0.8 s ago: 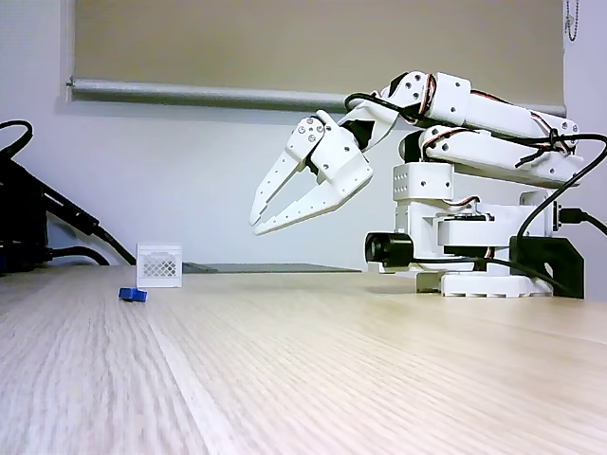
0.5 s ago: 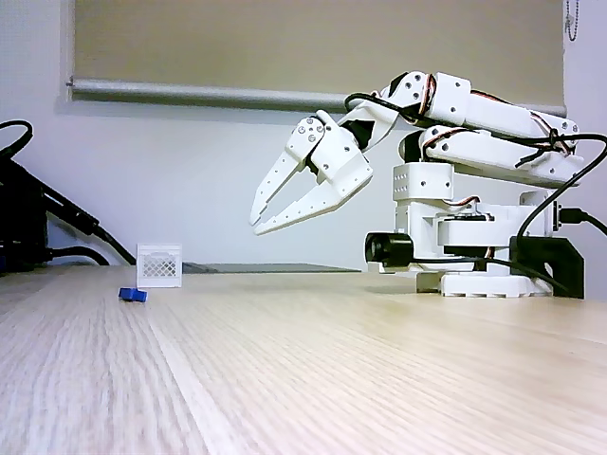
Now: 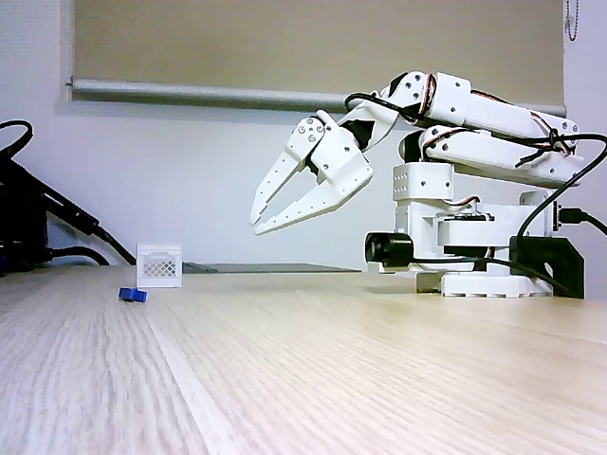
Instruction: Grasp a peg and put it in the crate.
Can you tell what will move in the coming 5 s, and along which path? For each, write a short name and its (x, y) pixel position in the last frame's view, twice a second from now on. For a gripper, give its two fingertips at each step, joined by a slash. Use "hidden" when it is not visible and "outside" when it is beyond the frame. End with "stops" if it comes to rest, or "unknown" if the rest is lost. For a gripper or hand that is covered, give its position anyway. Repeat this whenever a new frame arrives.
blue peg: (133, 295) (133, 295) (133, 295) (133, 295) (133, 295) (133, 295) (133, 294) (127, 236) (140, 195) (157, 208) (157, 245)
gripper: (254, 227)/(254, 227) (268, 245)/(268, 245) (168, 215)/(168, 215) (142, 249)/(115, 244) (151, 279)/(126, 276) (143, 299)/(120, 296) (135, 297)/(128, 296) (117, 244)/(113, 240) (139, 165)/(136, 165) (161, 215)/(158, 216) (161, 227)/(149, 228)

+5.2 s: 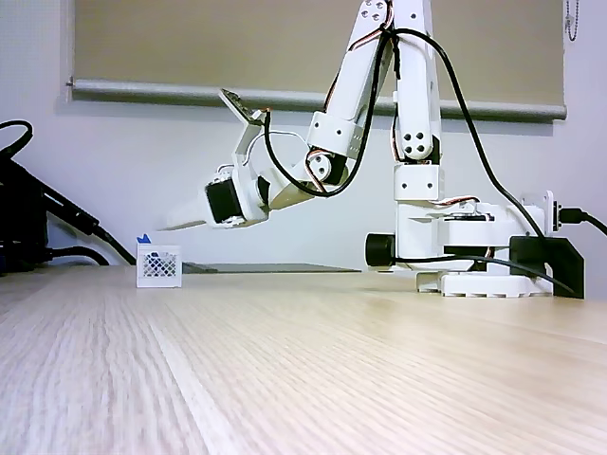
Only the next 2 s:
gripper: (162, 225)/(159, 226) (147, 157)/(147, 157) (205, 146)/(205, 146) (251, 210)/(251, 210) (265, 234)/(265, 234)

